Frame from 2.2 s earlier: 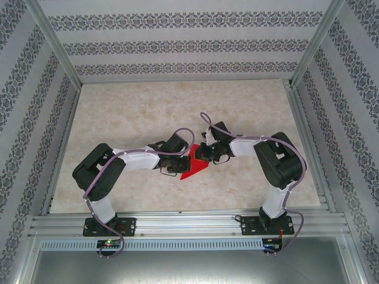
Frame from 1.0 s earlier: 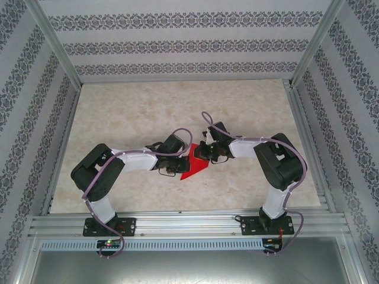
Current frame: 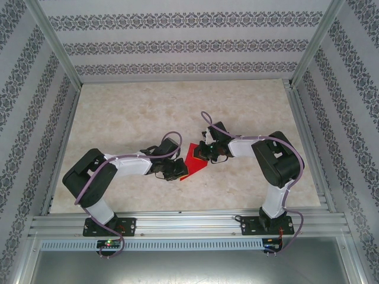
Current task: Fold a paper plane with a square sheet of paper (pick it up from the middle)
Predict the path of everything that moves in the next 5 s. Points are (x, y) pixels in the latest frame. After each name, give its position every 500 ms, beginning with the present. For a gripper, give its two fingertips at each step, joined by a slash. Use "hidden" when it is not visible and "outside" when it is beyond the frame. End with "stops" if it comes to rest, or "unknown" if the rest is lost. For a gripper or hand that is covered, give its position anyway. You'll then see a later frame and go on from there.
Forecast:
robot's right gripper: (194, 157)/(194, 157) (194, 157)/(194, 157) (194, 157)/(194, 157) (194, 157)/(194, 157) (194, 157)/(194, 157) (194, 156)/(194, 156) (194, 156)/(194, 156) (193, 155)/(194, 155) (191, 164)/(191, 164) stops

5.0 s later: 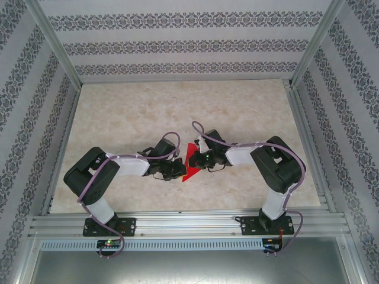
red folded paper: (194, 160) (195, 160) (194, 160) (194, 160) (194, 160) (194, 160) (194, 160) (194, 160) (194, 157) (196, 151) (195, 146)
robot's left gripper: (186, 174)/(186, 174) (186, 174)/(186, 174) (186, 174)/(186, 174) (184, 178)/(184, 178) (181, 181)/(181, 181) (172, 167)/(184, 164) (182, 164)/(190, 161) (186, 162)/(189, 161) (187, 158)/(188, 158) (189, 147)/(189, 147) (188, 144)/(188, 144)
robot's right gripper: (189, 165)/(189, 165) (206, 144)/(206, 144) (191, 159)/(191, 159) (190, 160)/(190, 160) (190, 159)/(190, 159) (196, 145)/(203, 148) (196, 153)/(203, 156) (196, 153)/(202, 157) (196, 149)/(203, 153) (194, 139)/(199, 145) (192, 136)/(196, 142)

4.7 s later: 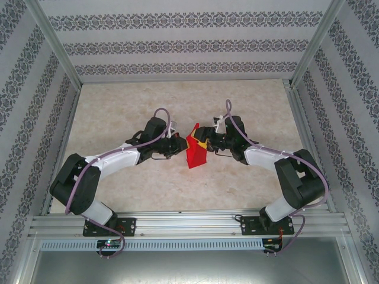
red folded paper: (196, 149) (195, 145) (193, 140) (192, 134) (189, 127) (191, 128) (189, 130) (171, 138) (162, 145) (166, 147) (165, 147)
robot's left gripper: (189, 147)/(189, 147) (188, 144)/(188, 144) (187, 141)/(188, 140) (174, 146)/(183, 135) (183, 146)/(188, 132) (188, 137)/(189, 132) (187, 136)/(188, 135) (160, 133)/(163, 133) (160, 147)/(167, 150) (162, 143)/(179, 139) (131, 154)/(147, 142)
robot's right gripper: (192, 135)/(196, 141) (191, 136)/(194, 141) (191, 136)/(192, 137) (191, 129)/(191, 129) (189, 123)/(190, 124) (190, 124)/(190, 125) (195, 125)/(197, 132) (212, 133)/(222, 141) (217, 138)/(229, 146) (206, 145)/(215, 149) (161, 150)/(168, 150)

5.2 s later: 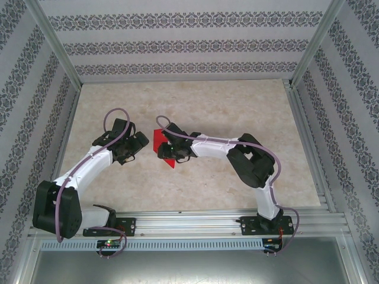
red folded paper: (165, 147) (179, 146) (185, 147) (187, 146) (188, 146) (188, 146) (189, 146) (189, 146) (191, 144) (192, 143) (188, 145)
robot's left gripper: (128, 155)/(144, 142) (133, 156)/(148, 143) (146, 157)/(160, 146) (163, 159)/(173, 150) (171, 156)/(178, 151) (176, 154)/(181, 150) (179, 152)/(183, 148) (183, 148)/(184, 148) (186, 146)/(186, 146) stops
robot's right gripper: (161, 154)/(168, 154) (181, 158)/(187, 157) (183, 149)/(190, 149) (186, 152)/(192, 153) (189, 150)/(194, 153) (190, 149)/(195, 152) (190, 149)/(195, 152) (191, 149)/(199, 151) (188, 159)/(198, 152) (190, 157)/(197, 151) (191, 153)/(193, 151)

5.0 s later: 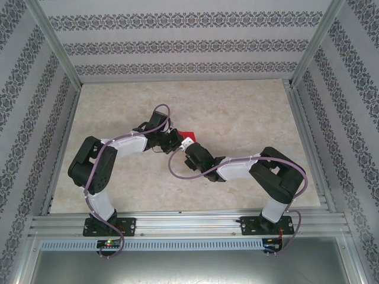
red folded paper: (188, 145) (187, 144) (181, 148) stops
robot's left gripper: (184, 145)/(185, 144) (166, 139)/(172, 134) (174, 149)/(178, 145) (178, 149)/(181, 146) (180, 152)/(182, 150) stops
robot's right gripper: (191, 153)/(193, 151) (194, 152)/(194, 152) (187, 154)/(187, 154) (185, 157)/(185, 157) (184, 157)/(184, 157) (184, 157)/(184, 158) (184, 159)/(186, 159) (187, 162)/(189, 162) (188, 163)/(188, 163) (188, 163)/(190, 163) (191, 165)/(191, 165)

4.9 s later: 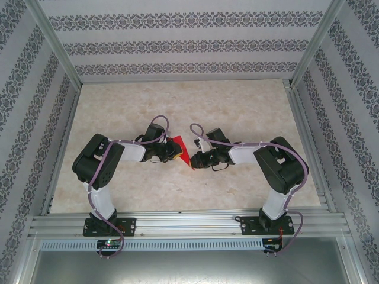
robot's right gripper: (190, 165)/(191, 165) (191, 165)/(192, 165) (191, 159)/(193, 159) (187, 164)/(187, 164) (188, 164)/(188, 164) (189, 162)/(191, 162) (192, 165)/(194, 165) (193, 167)/(193, 167) (192, 166)/(194, 166) (184, 161)/(184, 161) (186, 164)/(186, 164)

